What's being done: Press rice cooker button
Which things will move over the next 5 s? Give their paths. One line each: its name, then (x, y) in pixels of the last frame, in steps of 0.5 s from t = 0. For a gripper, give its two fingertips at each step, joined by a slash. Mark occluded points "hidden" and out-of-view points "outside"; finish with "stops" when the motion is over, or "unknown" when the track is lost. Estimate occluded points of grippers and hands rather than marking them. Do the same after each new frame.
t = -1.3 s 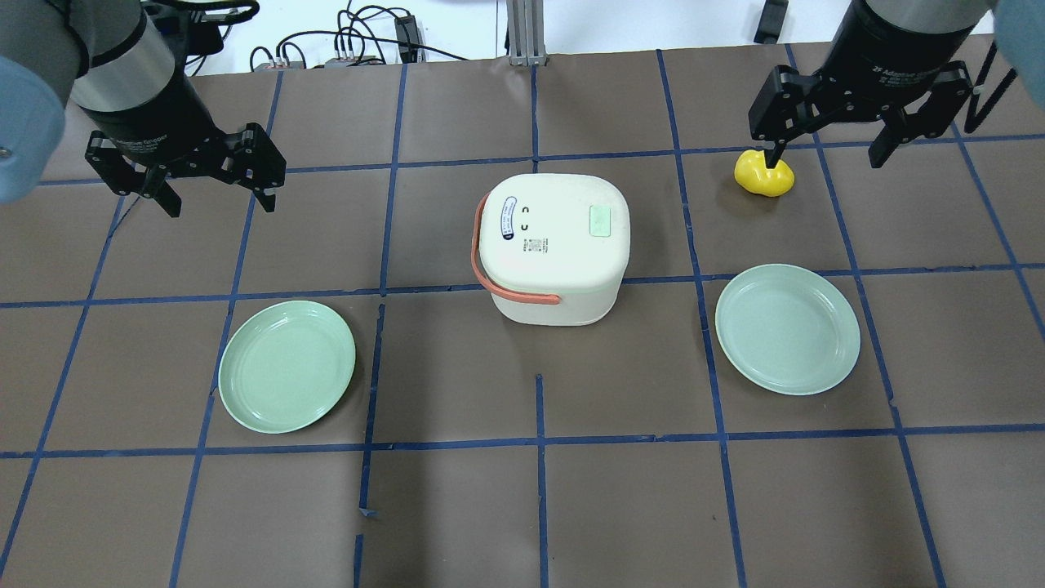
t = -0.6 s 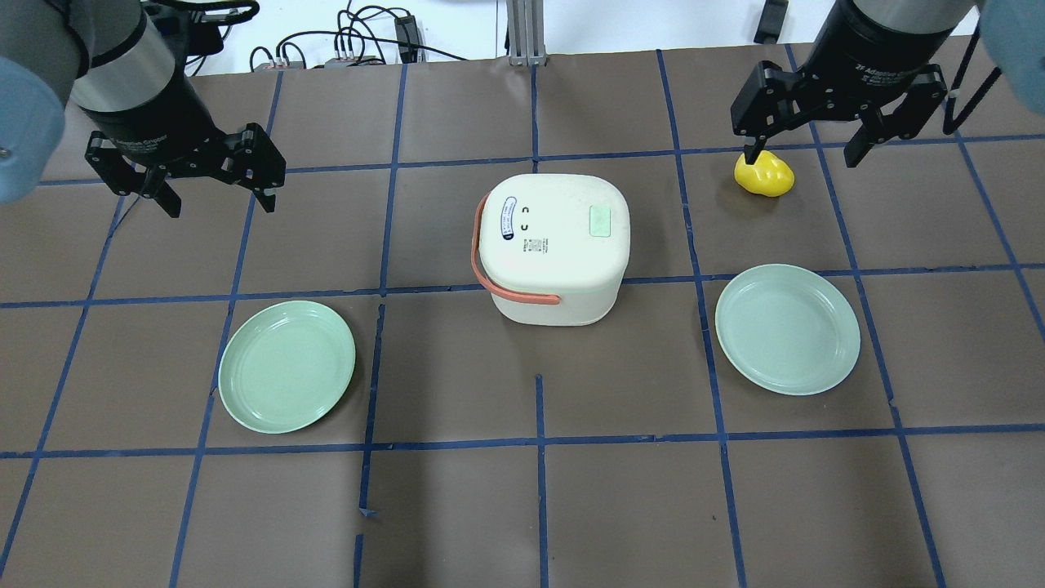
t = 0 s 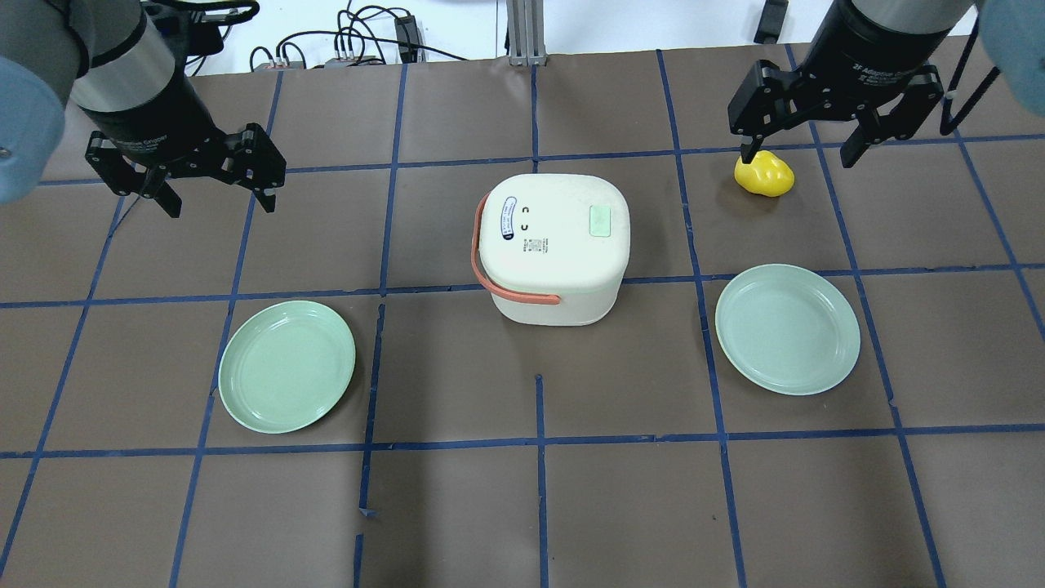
robot's right gripper: (749, 155)/(842, 159) (748, 161)/(840, 164) (748, 161)/(840, 164) (704, 152)/(787, 158) (622, 182)/(645, 183) (609, 196)/(612, 196) (604, 204)/(609, 204) stops

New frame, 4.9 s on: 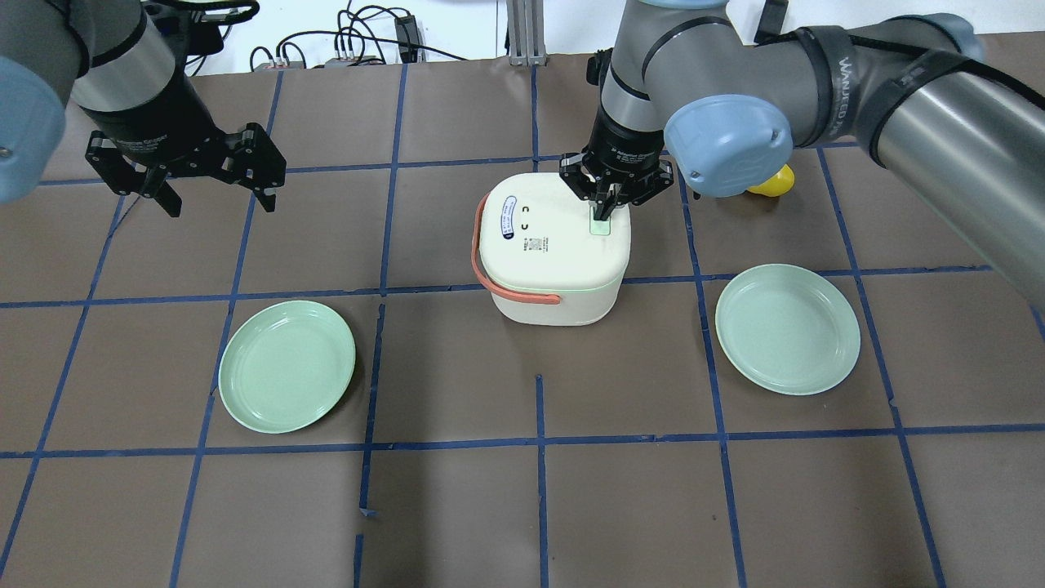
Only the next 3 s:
robot's right gripper: (600, 214)/(605, 214) (598, 171)/(630, 175) (637, 116)/(711, 119) (690, 125)/(766, 119) (715, 132)/(802, 123) (710, 160)/(795, 152) (710, 157)/(795, 149)

